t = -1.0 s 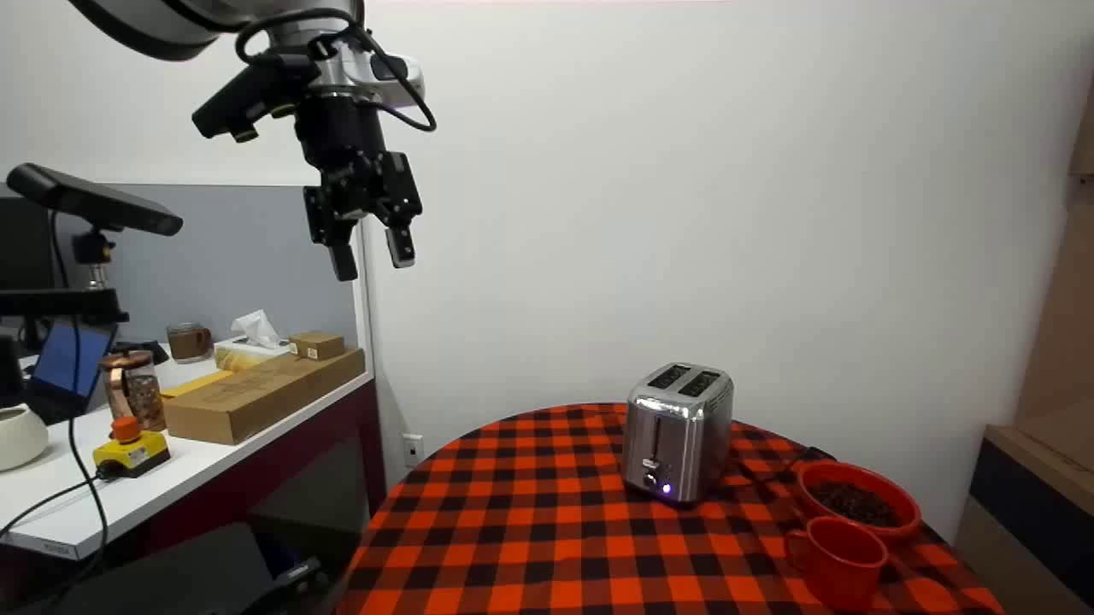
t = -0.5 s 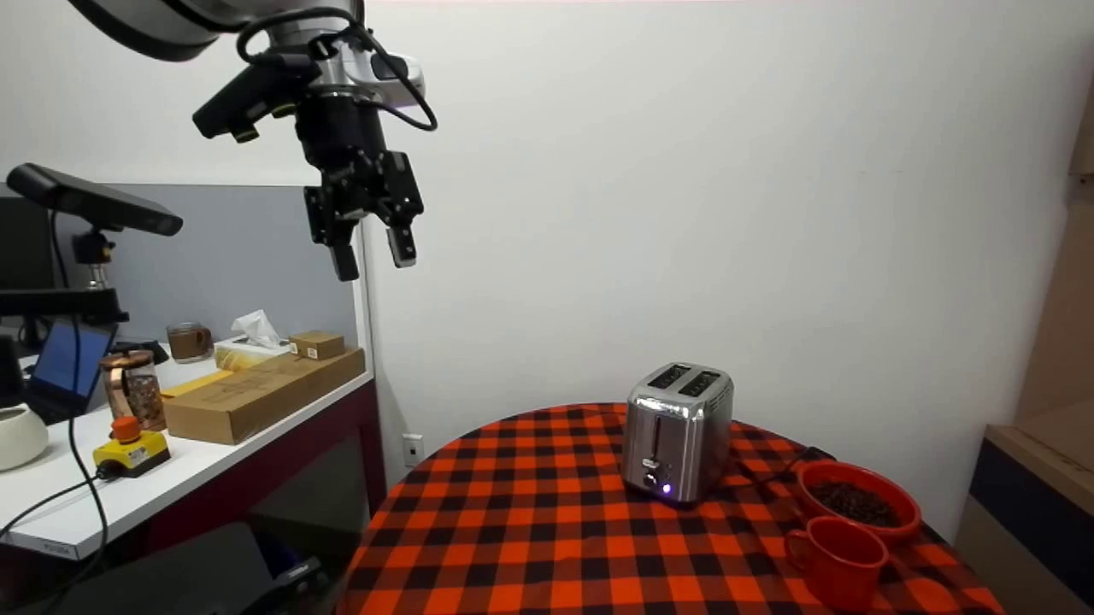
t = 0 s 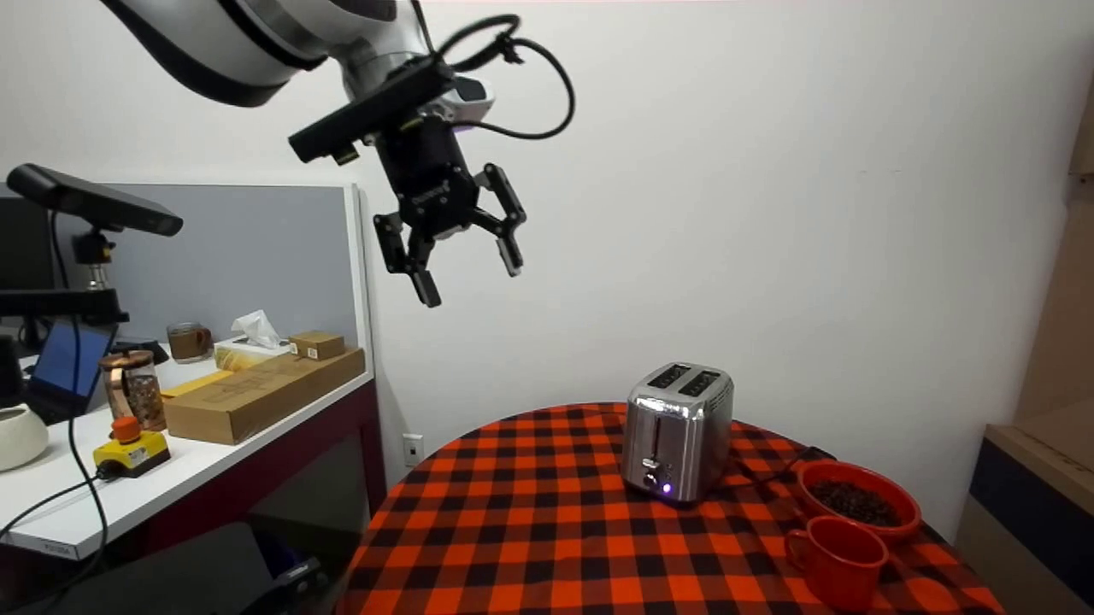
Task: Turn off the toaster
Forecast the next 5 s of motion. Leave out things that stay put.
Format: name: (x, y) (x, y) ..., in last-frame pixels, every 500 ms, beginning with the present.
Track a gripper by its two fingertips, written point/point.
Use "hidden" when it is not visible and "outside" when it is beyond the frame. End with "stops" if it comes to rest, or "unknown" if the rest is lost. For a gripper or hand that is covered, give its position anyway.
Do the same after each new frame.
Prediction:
gripper: (518, 274)/(443, 304) (629, 383)/(545, 404) (671, 451)/(599, 459) (698, 482)/(633, 490) (713, 501)/(652, 508) (731, 512)/(673, 518) (725, 497)/(670, 504) (721, 498)/(666, 504) (716, 492)/(661, 497) stops

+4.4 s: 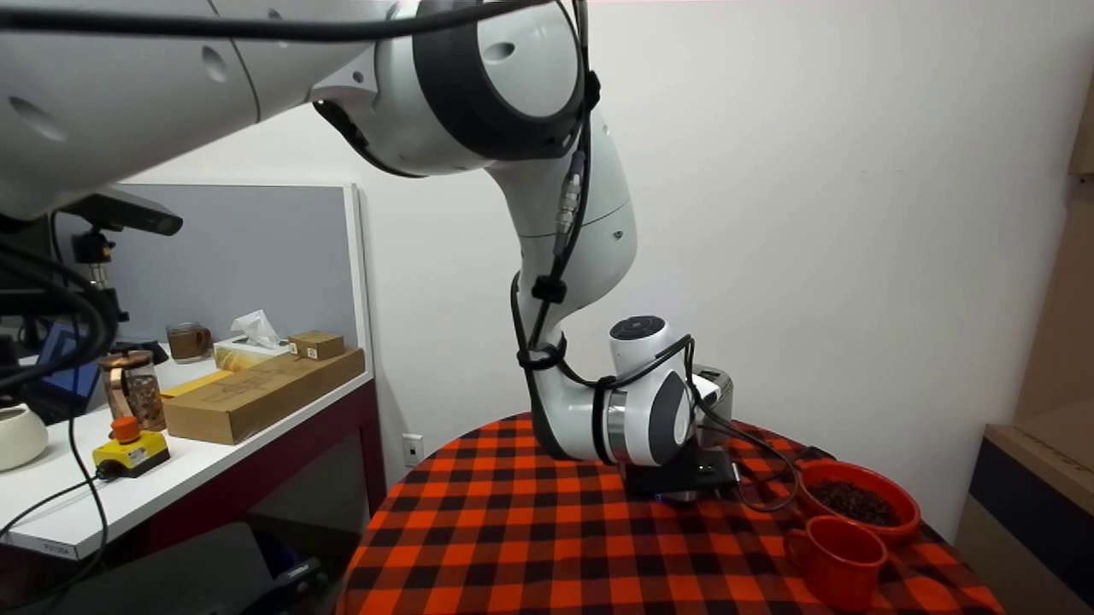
gripper: (712, 492)/(658, 497) (712, 487)/(659, 492) (716, 491)/(663, 495) (717, 493)/(664, 497) (720, 488)/(667, 492) (717, 481)/(666, 487) (676, 484)/(623, 485) (629, 500)/(573, 480) (579, 484)/(526, 445) (582, 471)/(531, 426) (593, 470)/(541, 426)

